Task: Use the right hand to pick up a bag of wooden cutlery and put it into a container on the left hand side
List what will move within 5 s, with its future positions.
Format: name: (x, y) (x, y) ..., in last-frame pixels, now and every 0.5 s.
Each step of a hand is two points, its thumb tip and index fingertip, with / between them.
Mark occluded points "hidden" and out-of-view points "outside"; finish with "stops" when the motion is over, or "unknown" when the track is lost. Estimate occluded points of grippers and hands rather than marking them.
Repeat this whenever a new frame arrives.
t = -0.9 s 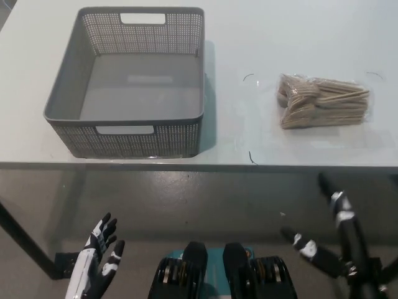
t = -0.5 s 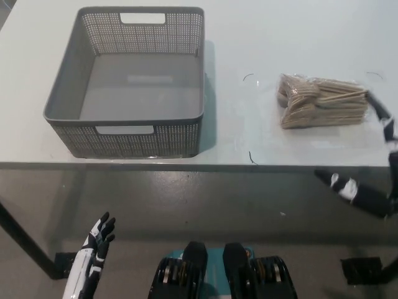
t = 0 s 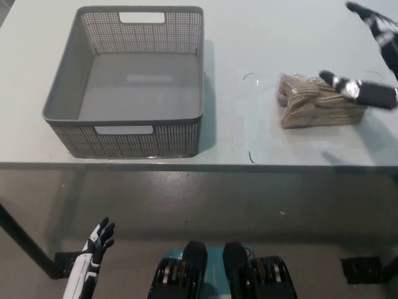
bag of wooden cutlery: (324, 102) (324, 102) (324, 102) (324, 102) (324, 105) (323, 106) (319, 102) (312, 91) (293, 56) (235, 11) (153, 29)
left robot hand: (101, 247)/(106, 219) (99, 247)/(105, 219) (107, 248)/(108, 219) (115, 250)/(112, 220) (120, 249)/(116, 219) (125, 248)/(121, 217) (130, 247)/(123, 215) (135, 246)/(124, 214) (136, 247)/(125, 214) (137, 247)/(126, 215) (141, 252)/(131, 219)
right robot hand: (321, 74)/(348, 5) (306, 58)/(317, 14) (311, 84)/(317, 49) (315, 98)/(317, 66) (320, 116)/(325, 83) (321, 124)/(329, 91) (316, 120)/(325, 86) (309, 109)/(319, 73) (291, 72)/(309, 41) (229, 14)/(251, 0) (150, 34)/(166, 0)

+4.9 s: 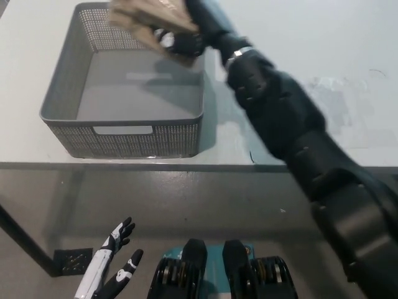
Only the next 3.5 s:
bag of wooden cutlery: (155, 24) (143, 50) (138, 83) (142, 108) stops
left robot hand: (141, 251)/(130, 219) (145, 253)/(133, 220) (149, 255)/(137, 221) (151, 255)/(140, 219) (150, 252)/(139, 217) (150, 249)/(139, 214) (150, 241)/(140, 208) (149, 239)/(139, 207)
right robot hand: (153, 31)/(171, 0) (137, 48)/(147, 1) (129, 58)/(138, 1) (155, 46)/(182, 0) (213, 74)/(254, 26) (246, 201)/(278, 135) (263, 261)/(292, 213) (265, 258)/(292, 212)

